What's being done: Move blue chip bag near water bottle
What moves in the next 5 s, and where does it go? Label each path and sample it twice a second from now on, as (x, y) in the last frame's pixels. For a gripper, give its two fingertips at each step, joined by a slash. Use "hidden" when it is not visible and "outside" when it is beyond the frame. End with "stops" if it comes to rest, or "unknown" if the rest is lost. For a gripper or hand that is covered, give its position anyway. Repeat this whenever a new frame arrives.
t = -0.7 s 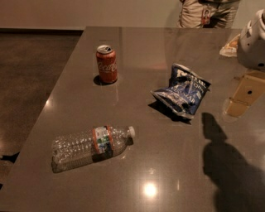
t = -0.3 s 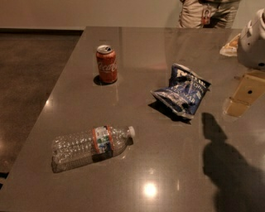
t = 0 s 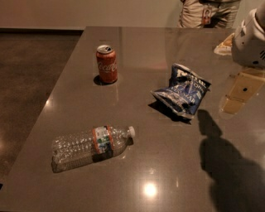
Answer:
blue chip bag: (183, 92) (183, 92) (183, 92) (183, 92) (183, 92) (183, 93) (183, 97) (176, 97) (169, 103) (164, 112) (165, 118)
robot gripper: (215, 52)/(224, 115) (198, 55)/(213, 112) (183, 61)/(203, 113) (171, 67)/(194, 115) (166, 74)/(189, 117) (166, 81)/(185, 114) (171, 92)/(176, 104) (167, 90)/(170, 99) (160, 96)/(163, 105) (155, 107)/(158, 116) (155, 116)/(158, 124)

